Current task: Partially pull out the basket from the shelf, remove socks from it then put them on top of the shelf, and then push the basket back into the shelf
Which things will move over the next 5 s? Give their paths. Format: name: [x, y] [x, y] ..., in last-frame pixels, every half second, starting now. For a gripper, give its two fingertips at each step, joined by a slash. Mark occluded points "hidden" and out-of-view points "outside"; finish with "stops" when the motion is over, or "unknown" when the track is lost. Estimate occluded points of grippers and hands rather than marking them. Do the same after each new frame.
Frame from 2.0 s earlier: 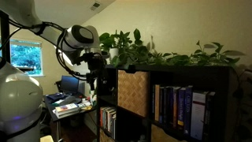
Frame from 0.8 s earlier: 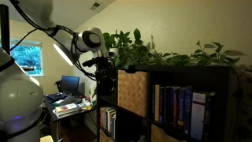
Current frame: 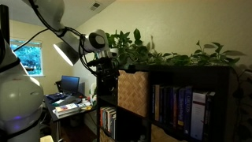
gripper: [117, 83]/[106, 85] [121, 77]/[111, 79] [125, 72]/[115, 75] [129, 72]/[119, 76] [129, 73]/[120, 77] [130, 73]/[121, 78] [130, 73]/[121, 79] [130, 74]/[121, 80] [129, 74]/[120, 79] [128, 74]/[118, 79] [125, 75]/[115, 79]

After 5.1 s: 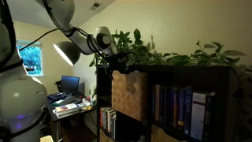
white sock: [136, 74] [134, 74] [133, 74] [133, 74] [133, 74] [133, 74] hidden [134, 70] [138, 62] [144, 59] [147, 60]
gripper: [124, 75]/[114, 79] [121, 75]/[110, 80] [123, 71]/[112, 75] [130, 62]/[119, 66] [138, 66]/[128, 70] [139, 74]/[128, 77] [137, 76]/[131, 78] [136, 70]/[133, 71] [141, 59]/[139, 60] [147, 59]/[144, 60] [151, 58]/[146, 61]

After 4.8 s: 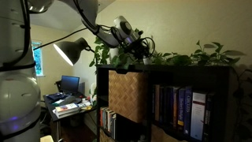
dark striped sock: hidden hidden hidden hidden hidden hidden hidden hidden hidden [134, 73] [135, 65]
gripper: [149, 60]/[146, 62] [151, 52]/[143, 57] [146, 54]/[136, 59] [138, 60]/[129, 63] [137, 70]/[127, 71] [139, 77]/[130, 78] [141, 84]/[132, 83] [138, 86]/[132, 85] [137, 84]/[134, 84] [136, 76]/[133, 76] [138, 65]/[135, 65]

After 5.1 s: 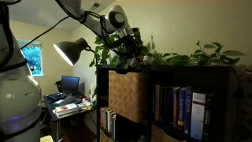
dark striped sock: [135, 62] [145, 55] [151, 58] [155, 59] [159, 61] stops
gripper: [139, 62]/[136, 62] [148, 54]/[145, 55] [154, 57]/[151, 58] [157, 56]/[153, 59] [157, 49]/[148, 54] [147, 52]/[138, 55] [141, 60]/[132, 62] [139, 72]/[129, 72] [139, 81]/[130, 81] [139, 88]/[130, 88] [136, 87]/[132, 87]

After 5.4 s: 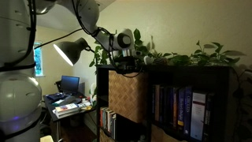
gripper: [133, 82]/[133, 82] [133, 71]/[133, 71] [133, 74]/[129, 74] [133, 81]/[125, 80] [134, 86]/[124, 84] [132, 88]/[125, 87] [129, 86]/[127, 86] [128, 77]/[128, 77] [129, 68]/[128, 68] [133, 69]/[133, 69] [132, 67]/[132, 67]

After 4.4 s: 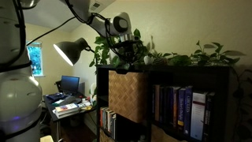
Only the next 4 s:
gripper: [132, 68]/[132, 69] [133, 67]/[133, 68] [127, 65]/[127, 65] [120, 73]/[119, 73] [120, 81]/[120, 81] [124, 81]/[123, 81] [127, 80]/[127, 80] [128, 80]/[128, 80] [125, 81]/[121, 81]

